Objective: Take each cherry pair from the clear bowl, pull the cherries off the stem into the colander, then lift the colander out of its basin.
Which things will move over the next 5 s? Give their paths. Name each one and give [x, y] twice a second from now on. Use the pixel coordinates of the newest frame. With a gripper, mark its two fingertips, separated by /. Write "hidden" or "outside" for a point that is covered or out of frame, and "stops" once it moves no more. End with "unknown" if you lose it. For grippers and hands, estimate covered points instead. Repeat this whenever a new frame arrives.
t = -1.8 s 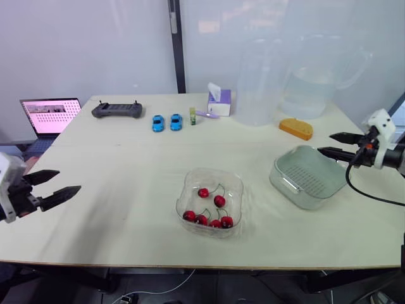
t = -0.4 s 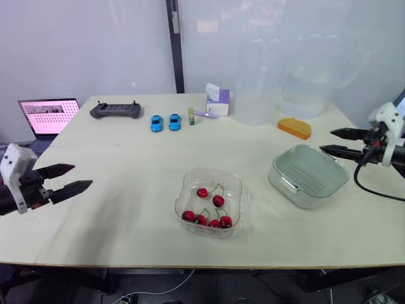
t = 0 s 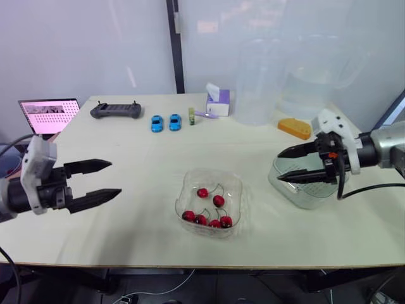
red cherry: [219, 201] [221, 201] [223, 202] [221, 201] [220, 200] [213, 191] [205, 181] [197, 169] [188, 163] stops
red cherry: [203, 193] [205, 193] [206, 193] [206, 193] [206, 193] [198, 186] [190, 177] [179, 167] [171, 169] stops
green forked cherry stem: [218, 188] hidden hidden hidden hidden hidden hidden [192, 154] [183, 152] stops
left gripper: [113, 163]/[122, 190] [116, 172]/[127, 199] [118, 178]/[131, 205] [121, 175]/[133, 202] [122, 175]/[135, 203] [124, 165]/[136, 187] [126, 153]/[138, 170] [130, 140]/[141, 152] [162, 131]/[170, 141] [183, 139]/[187, 144] [185, 141]/[187, 143]
right gripper: [277, 156]/[277, 178] [236, 172]/[234, 191] [209, 187]/[206, 200] [212, 187]/[208, 202] [217, 191]/[213, 205] [210, 184]/[208, 196] [201, 175]/[202, 186] [192, 164]/[195, 174] [183, 158]/[185, 167] stops

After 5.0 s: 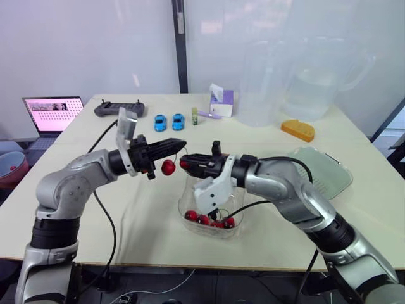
red cherry: [185, 163] [185, 158] [193, 162] [198, 168] [203, 174] [229, 173] [284, 163] hidden hidden hidden hidden
red cherry: [168, 167] [167, 163] [173, 167] [174, 168] [175, 168] [175, 170] [173, 175] [176, 171] [179, 167] [187, 166] [189, 166]
green forked cherry stem: [181, 151] [180, 148] [187, 149] [189, 150] [190, 151] [190, 154] [188, 158] [190, 155] [194, 150] [201, 148] [202, 148]
left gripper: [185, 141]/[187, 143] [185, 139]/[187, 140] [193, 140]/[194, 141] [194, 140]/[195, 141] [195, 140]/[196, 142] [195, 142]/[196, 144] [192, 147]/[193, 148] [194, 143]/[196, 145] [197, 138]/[199, 139] [204, 136]/[206, 137] [206, 137]/[208, 138]
right gripper: [180, 158]/[182, 167] [190, 149]/[190, 176] [199, 152]/[190, 170] [199, 160]/[192, 175] [199, 168]/[193, 180] [222, 169]/[217, 179] [281, 160]/[275, 170] [261, 162]/[257, 179] [221, 167]/[221, 193] [187, 162]/[175, 183] [187, 163]/[174, 177]

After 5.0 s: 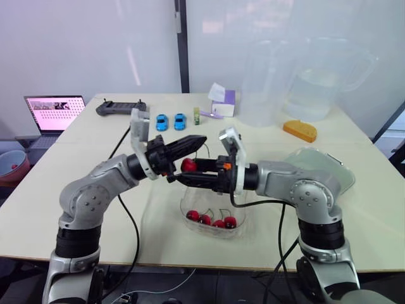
red cherry: [189, 166] [194, 167] [236, 162] [295, 161] [304, 170] [302, 172] [300, 173] [299, 173] [299, 173] hidden hidden
green forked cherry stem: [202, 148] [203, 149] [198, 149] [189, 158] [183, 160] [158, 181] [128, 207] [104, 229] [103, 232] stops
left gripper: [206, 137]/[208, 138] [206, 137]/[207, 138] [203, 135]/[204, 136] [193, 144]/[195, 145] [187, 146]/[188, 148] [161, 166]/[162, 168] [130, 191]/[131, 193] [100, 206]/[105, 209] [94, 181]/[107, 199] [141, 183]/[146, 214] [138, 196]/[145, 226]
right gripper: [187, 163]/[174, 177] [192, 163]/[185, 172] [233, 157]/[228, 168] [293, 157]/[288, 168] [312, 146]/[306, 166] [280, 140]/[276, 166] [238, 137]/[237, 165] [208, 136]/[210, 167] [228, 149]/[231, 180] [235, 169]/[240, 201] [210, 186]/[211, 212]

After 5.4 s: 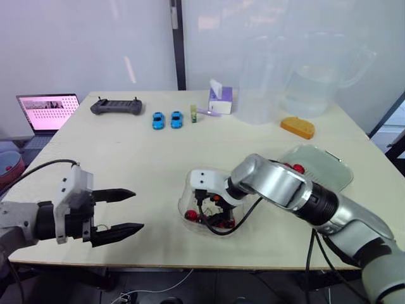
red cherry: [297, 169] [297, 169] [297, 169] [295, 168] [294, 167] hidden hidden hidden [289, 164] [289, 164] hidden
red cherry: [202, 220] [203, 209] [203, 208] [203, 206] [206, 199] [203, 182] [201, 164] [198, 146] [196, 129] [195, 130] [187, 150]
red cherry: [190, 215] [191, 212] [191, 212] [192, 211] [194, 212] [195, 195] [190, 176] [186, 157] [182, 138] [179, 138] [171, 156]
green forked cherry stem: [206, 213] hidden hidden hidden [197, 199] [193, 177] [192, 158] [191, 138] [190, 118] [190, 118] [183, 137]
left gripper: [136, 194]/[144, 225] [137, 190]/[145, 220] [137, 189]/[145, 219] [137, 189]/[146, 219] [139, 187]/[147, 216] [146, 150]/[156, 170] [164, 133]/[171, 147] [182, 116]/[186, 124] [200, 99]/[201, 100] [199, 100]/[201, 101] [194, 122]/[195, 123]
right gripper: [204, 202]/[204, 222] [206, 196]/[202, 216] [205, 198]/[202, 215] [204, 199]/[201, 215] [205, 196]/[202, 205] [203, 177]/[202, 187] [201, 159]/[199, 170] [200, 141]/[196, 152] [198, 123]/[192, 135] [211, 119]/[192, 153] [227, 146]/[218, 160]

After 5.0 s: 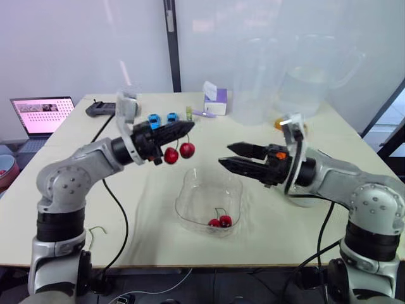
red cherry: [187, 150] [192, 150] [196, 149] [198, 152] [217, 163] [266, 159] hidden hidden hidden hidden hidden
red cherry: [171, 156] [175, 155] [179, 156] [181, 158] [178, 158] [173, 158] [174, 157] [177, 155] [179, 153] [181, 152] [184, 154]
green forked cherry stem: [183, 137] [188, 136] [192, 137] [195, 139] [191, 142] [186, 143] [186, 142] [188, 139] [191, 137] stops
left gripper: [194, 122]/[195, 123] [200, 121]/[201, 123] [204, 122]/[206, 123] [207, 124]/[208, 125] [207, 124]/[208, 125] [203, 122]/[204, 124] [203, 121]/[204, 122] [205, 119]/[206, 120] [207, 116]/[208, 117] stops
right gripper: [227, 146]/[218, 160] [205, 146]/[192, 158] [196, 145]/[182, 153] [197, 147]/[186, 154] [214, 158]/[205, 166] [263, 154]/[256, 165] [268, 148]/[260, 160] [233, 147]/[224, 161] [199, 147]/[188, 162] [183, 147]/[171, 162] [183, 149]/[171, 162]

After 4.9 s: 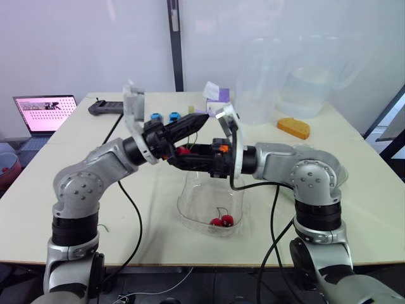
red cherry: [182, 152] [193, 161] [208, 167] [258, 165] [303, 171] [303, 180] [303, 181] [302, 182] [302, 183] [297, 181] hidden
green forked cherry stem: [192, 137] [193, 138] [193, 139] [181, 143] [164, 153] [151, 166] [129, 192] [107, 217] [93, 233] [89, 237] [87, 238]
left gripper: [208, 115]/[209, 116] [210, 115]/[212, 117] [212, 116]/[213, 117] [200, 121]/[201, 123] [182, 134]/[183, 135] [167, 145]/[168, 146] [141, 165]/[143, 166] [116, 184]/[118, 185] [96, 180]/[109, 187] [139, 167]/[145, 199] [140, 178]/[147, 208]
right gripper: [181, 147]/[169, 161] [192, 156]/[182, 168] [206, 162]/[198, 174] [256, 160]/[249, 172] [297, 150]/[290, 165] [280, 136]/[275, 159] [258, 140]/[257, 166] [236, 145]/[240, 173] [229, 151]/[233, 181] [232, 161]/[232, 191] [212, 185]/[215, 213]

